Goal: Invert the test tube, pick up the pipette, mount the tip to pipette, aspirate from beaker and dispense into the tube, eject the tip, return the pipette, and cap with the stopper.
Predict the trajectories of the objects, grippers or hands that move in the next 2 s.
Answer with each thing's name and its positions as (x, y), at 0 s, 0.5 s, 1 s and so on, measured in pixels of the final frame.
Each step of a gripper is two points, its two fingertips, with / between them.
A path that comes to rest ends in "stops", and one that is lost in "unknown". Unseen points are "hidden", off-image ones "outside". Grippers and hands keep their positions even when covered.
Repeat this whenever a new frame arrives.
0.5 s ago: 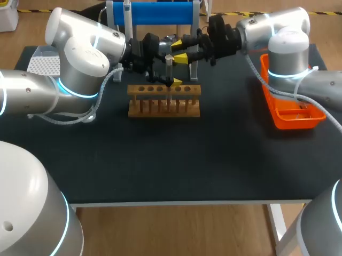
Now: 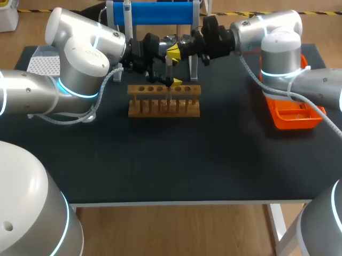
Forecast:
robot's right gripper: (165, 54)/(165, 54) (164, 56)/(164, 56) (163, 57)/(163, 56) (169, 52)/(168, 50) (197, 65)/(193, 49)

